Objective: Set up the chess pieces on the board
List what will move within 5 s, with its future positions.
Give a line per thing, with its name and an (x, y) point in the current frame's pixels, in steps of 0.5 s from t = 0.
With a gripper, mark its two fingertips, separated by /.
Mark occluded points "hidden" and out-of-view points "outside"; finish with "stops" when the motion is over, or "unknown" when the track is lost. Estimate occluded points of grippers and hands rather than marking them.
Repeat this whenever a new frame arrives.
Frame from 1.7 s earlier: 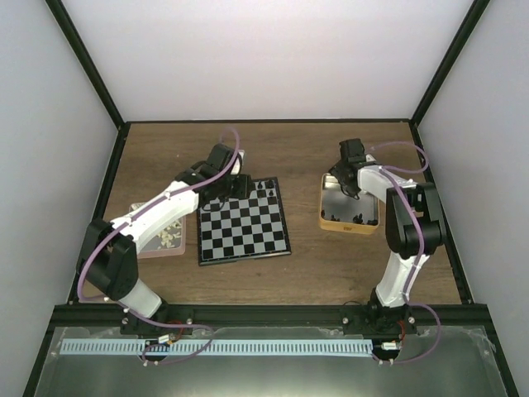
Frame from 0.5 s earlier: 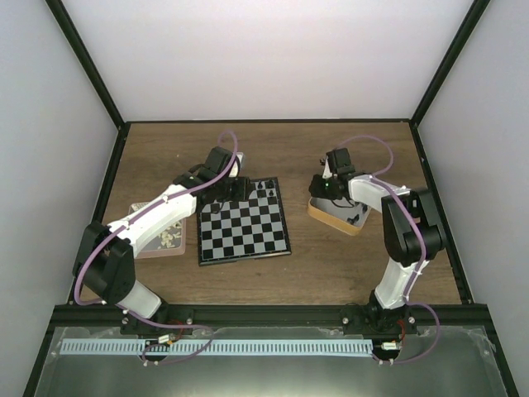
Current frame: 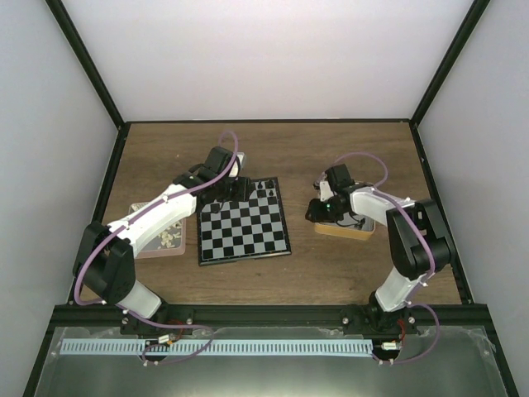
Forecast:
left gripper: (246, 199)/(247, 189) (246, 199)/(247, 189) (246, 199)/(247, 189) (245, 199)/(247, 188) (245, 199)/(246, 188) (229, 195)/(227, 180) (212, 192)/(208, 171) (197, 189)/(190, 164) stops
right gripper: (307, 219)/(309, 212) (320, 213)/(323, 206) (333, 207)/(336, 200) (342, 204)/(345, 198) (345, 204)/(347, 199) (310, 202)/(312, 197) (274, 199)/(276, 194) (241, 197)/(242, 191) stops

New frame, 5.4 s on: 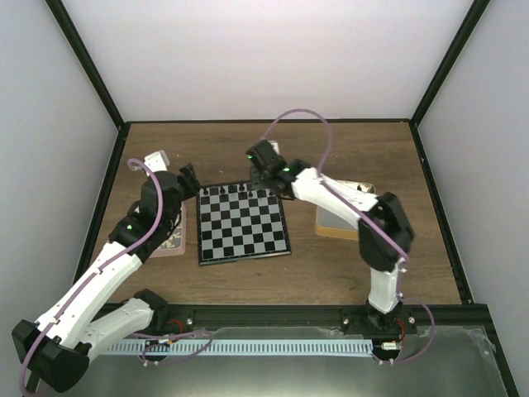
black chess piece: hidden hidden hidden hidden hidden hidden hidden hidden hidden (273, 203) (259, 263)
left gripper: (198, 189)/(191, 165) (204, 187)/(197, 162) (207, 185)/(203, 160) (208, 184)/(204, 160) (209, 184)/(204, 160) (210, 185)/(206, 161) (212, 185)/(208, 161) (216, 187)/(217, 164) (248, 185)/(247, 173) (271, 185)/(270, 180) (263, 189)/(260, 180)
right gripper: (253, 185)/(255, 178) (314, 193)/(316, 185) (336, 207)/(339, 199) (336, 211)/(340, 204) (336, 213)/(340, 206) (336, 212)/(339, 206) (335, 209)/(337, 204) (334, 203)/(336, 198) (302, 199)/(303, 195) (279, 196)/(279, 192) (271, 205)/(270, 199)

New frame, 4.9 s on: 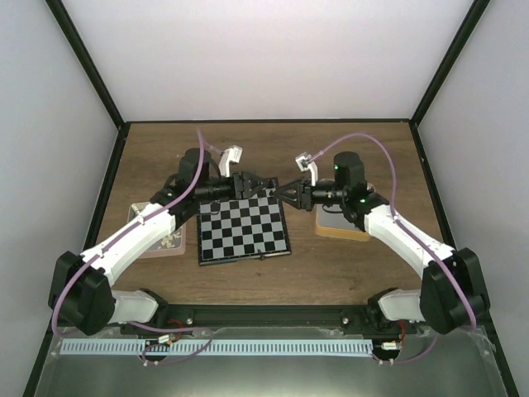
black chess piece: (261, 255) (255, 282) hidden hidden hidden hidden hidden hidden (234, 184) hidden hidden
left gripper: (272, 185)/(270, 180) (240, 197)/(235, 180) (230, 195)/(225, 177) (222, 194)/(217, 175) (220, 194)/(215, 175) (217, 194)/(213, 175) (221, 195)/(216, 178) (229, 193)/(223, 181) (234, 192)/(229, 185) (233, 196)/(230, 190) (231, 205)/(230, 200)
right gripper: (274, 196)/(274, 191) (261, 231)/(260, 222) (242, 257)/(241, 249) (226, 279)/(224, 270) (226, 276)/(223, 268) (226, 273)/(222, 266) (228, 244)/(226, 239) (232, 206)/(231, 201) (234, 182)/(234, 176) (241, 184)/(239, 174) (251, 190)/(248, 177)

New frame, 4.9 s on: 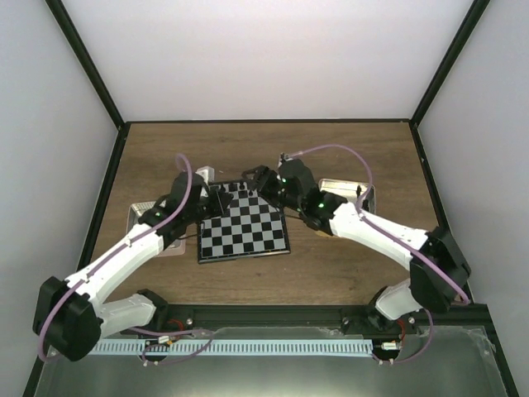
left gripper: (232, 198)/(231, 194) (226, 231)/(226, 226) (226, 229)/(227, 224) (226, 230)/(227, 225) (226, 231)/(227, 226) (233, 210)/(233, 205) (244, 186)/(243, 182) (252, 181)/(249, 180) (253, 183)/(248, 181) (254, 183)/(248, 181) (260, 177)/(250, 175)
right gripper: (246, 185)/(243, 173) (269, 210)/(269, 194) (270, 210)/(270, 194) (271, 211)/(272, 195) (272, 212)/(273, 196) (279, 212)/(281, 195) (287, 213)/(289, 195) (290, 215)/(292, 198) stops

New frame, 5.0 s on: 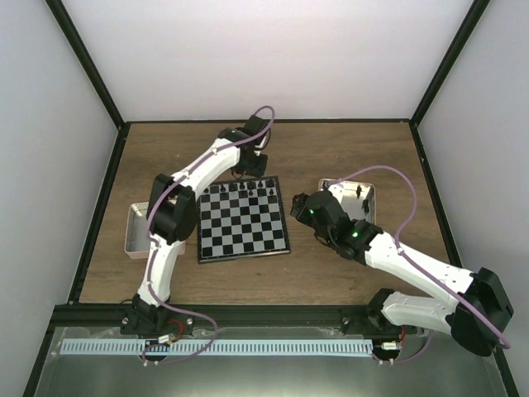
left gripper: (260, 177)/(250, 175) (238, 180)/(234, 167) (221, 182)/(221, 160) (223, 183)/(224, 162) (225, 183)/(225, 162) (225, 183)/(226, 162) (215, 177)/(213, 153) (205, 175)/(199, 150) stops
right gripper: (291, 214)/(294, 197) (318, 208)/(323, 197) (341, 203)/(347, 197) (343, 204)/(349, 199) (345, 206)/(349, 201) (344, 198)/(347, 193) (300, 191)/(303, 185) (237, 199)/(238, 193) (231, 198)/(232, 191) stops

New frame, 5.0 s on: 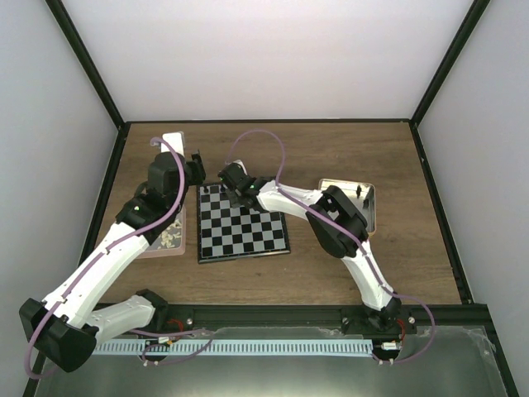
left gripper: (204, 176)/(198, 151) (204, 176)/(198, 151) (204, 176)/(198, 151) (205, 176)/(199, 151) (206, 176)/(200, 151) (206, 177)/(200, 152) (207, 177)/(201, 152) (205, 177)/(199, 152) (197, 177)/(188, 151) (190, 177)/(179, 150) (188, 177)/(176, 150)
right gripper: (230, 197)/(232, 190) (230, 194)/(232, 186) (293, 193)/(295, 185) (334, 203)/(338, 196) (341, 209)/(345, 202) (341, 208)/(344, 202) (340, 206)/(343, 201) (323, 202)/(326, 197) (252, 196)/(254, 191) (230, 199)/(232, 194) (224, 202)/(226, 197)

